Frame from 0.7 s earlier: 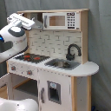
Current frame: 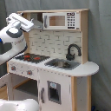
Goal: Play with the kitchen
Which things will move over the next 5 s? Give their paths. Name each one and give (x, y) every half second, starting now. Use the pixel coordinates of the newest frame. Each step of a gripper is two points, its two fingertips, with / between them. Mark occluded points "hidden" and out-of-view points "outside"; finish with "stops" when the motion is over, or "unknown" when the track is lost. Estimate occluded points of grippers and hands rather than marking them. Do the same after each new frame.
gripper: (24, 14)/(32, 18) (23, 14)/(31, 19) (23, 14)/(31, 20) (23, 13)/(30, 21) (23, 12)/(30, 21) (24, 12)/(30, 21) (26, 13)/(31, 22) (29, 13)/(34, 23) (33, 14)/(38, 23) (35, 16)/(37, 21) (38, 21)/(38, 21)

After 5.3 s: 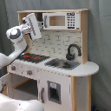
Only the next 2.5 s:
gripper: (44, 23)/(44, 23) (46, 23)/(46, 23) (46, 24)/(46, 24) (46, 26)/(46, 26) (47, 26)/(47, 26) (45, 22)/(45, 28)

